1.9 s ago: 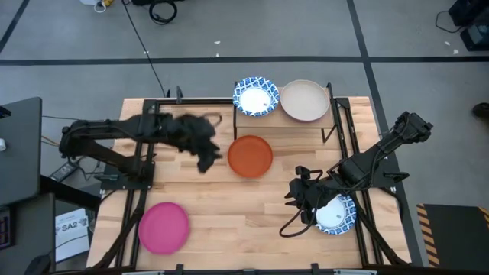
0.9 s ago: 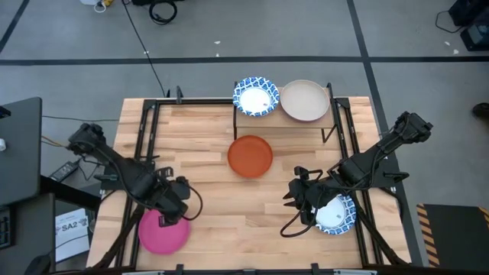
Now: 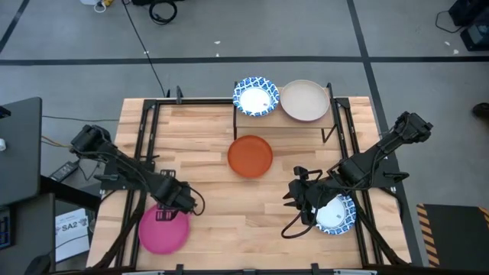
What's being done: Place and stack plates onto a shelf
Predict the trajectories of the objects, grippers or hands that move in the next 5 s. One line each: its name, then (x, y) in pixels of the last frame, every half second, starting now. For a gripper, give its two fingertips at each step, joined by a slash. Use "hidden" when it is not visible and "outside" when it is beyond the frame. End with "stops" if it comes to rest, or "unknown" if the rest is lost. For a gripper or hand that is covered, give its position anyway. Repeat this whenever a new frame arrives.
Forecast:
pink plate: (164, 228) (164, 228) (164, 227) (167, 231) (177, 234) (203, 232) (231, 209) (240, 183) (244, 162) (247, 156) (248, 156)
robot's left gripper: (168, 193)/(167, 201) (171, 199)/(170, 206) (171, 200)/(171, 207) (170, 206)/(170, 206) (174, 210)/(174, 211) (194, 212)/(194, 212) (220, 192)/(220, 193) (223, 170)/(223, 170) (222, 156)/(222, 156) (225, 152)/(225, 152) (225, 151)/(226, 151)
robot's right gripper: (285, 205)/(284, 199) (285, 205)/(284, 199) (285, 205)/(284, 199) (285, 205)/(284, 199) (285, 205)/(284, 199) (285, 205)/(284, 199) (280, 198)/(280, 192) (273, 175)/(275, 169) (267, 161)/(269, 156) (265, 148)/(268, 143) (263, 149)/(266, 145)

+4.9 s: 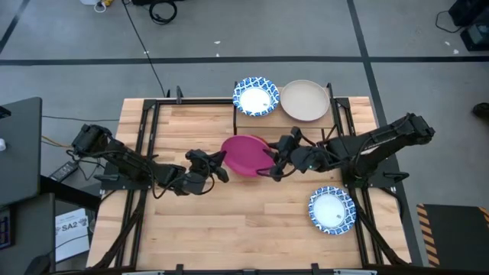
pink plate: (248, 156) (248, 155) (248, 155) (249, 156) (256, 148) (276, 123) (305, 91) (313, 82) (307, 88) (306, 92) (305, 93)
robot's left gripper: (225, 151)/(226, 151) (225, 151)/(226, 152) (226, 152)/(227, 153) (226, 153)/(230, 156) (228, 155)/(234, 160) stops
robot's right gripper: (263, 150)/(266, 145) (264, 144)/(265, 142) (265, 143)/(266, 142) (264, 144)/(265, 142) (272, 134)/(273, 132) (296, 105)/(297, 104) (330, 80)/(330, 80) (336, 80)/(337, 80) (327, 83)/(328, 83) (326, 87)/(327, 87) (325, 87)/(328, 87)

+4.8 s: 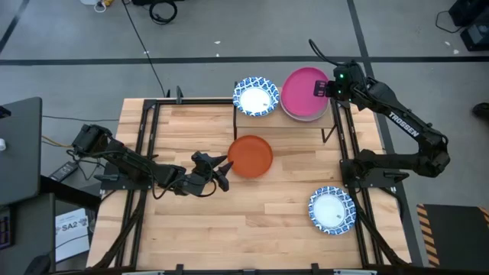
robot's right gripper: (326, 87)/(327, 87) (323, 86)/(330, 87) (322, 87)/(331, 87) (319, 89)/(328, 89) (306, 120)/(313, 116) (293, 169)/(297, 161) (305, 215)/(309, 206) (313, 217)/(319, 209) stops

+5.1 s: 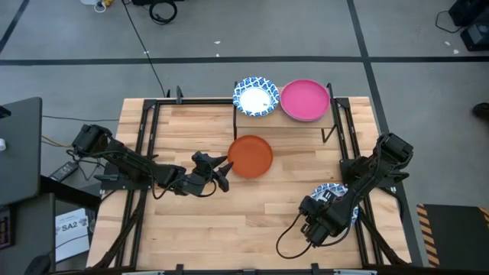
blue patterned paper plate: (334, 206) (330, 202) (326, 198) (308, 196) (277, 188) (258, 183) (254, 183) stops
robot's left gripper: (228, 157)/(233, 162) (228, 157)/(233, 162) (228, 157)/(233, 162) (228, 157)/(233, 162) (230, 158)/(235, 163) (234, 168)/(238, 172) (231, 177)/(235, 179) (231, 181)/(235, 184) stops
robot's right gripper: (312, 217)/(316, 211) (313, 214)/(315, 212) (313, 214)/(314, 213) (300, 211)/(300, 211) (278, 208)/(278, 208) (267, 202)/(267, 202) (267, 201)/(267, 201) (266, 199)/(266, 199) stops

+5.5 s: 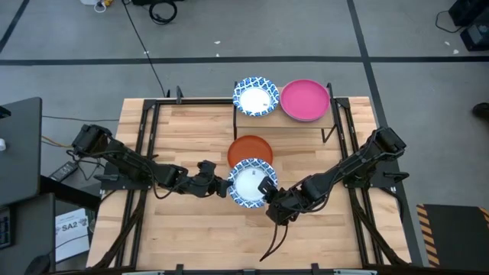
blue patterned paper plate: (253, 183) (251, 186) (263, 179) (274, 135) (265, 94) (254, 87) (251, 89) (252, 92) stops
robot's left gripper: (233, 183)/(233, 183) (233, 183)/(233, 183) (242, 178)/(242, 178) (252, 141)/(252, 141) (245, 93)/(245, 93) (232, 89)/(232, 88) (233, 92)/(233, 92) (236, 93)/(236, 93) (234, 92)/(237, 92) (236, 96)/(240, 95) (232, 95)/(237, 96)
robot's right gripper: (267, 201)/(264, 198) (276, 197)/(273, 194) (303, 179)/(302, 174) (306, 179)/(306, 173) (299, 182)/(299, 177) (295, 183)/(295, 177) stops

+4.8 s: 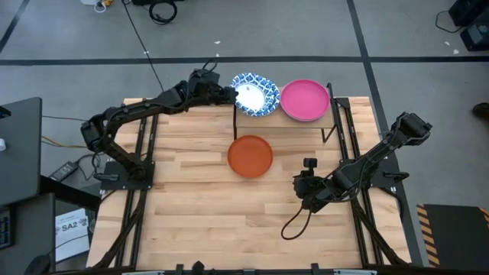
robot's left gripper: (234, 93)/(238, 93) (229, 92)/(233, 92) (224, 92)/(230, 92) (223, 91)/(229, 92) (215, 119)/(220, 120) (217, 146)/(222, 148) (217, 150)/(222, 150) (222, 154)/(227, 155) (225, 158)/(230, 158) stops

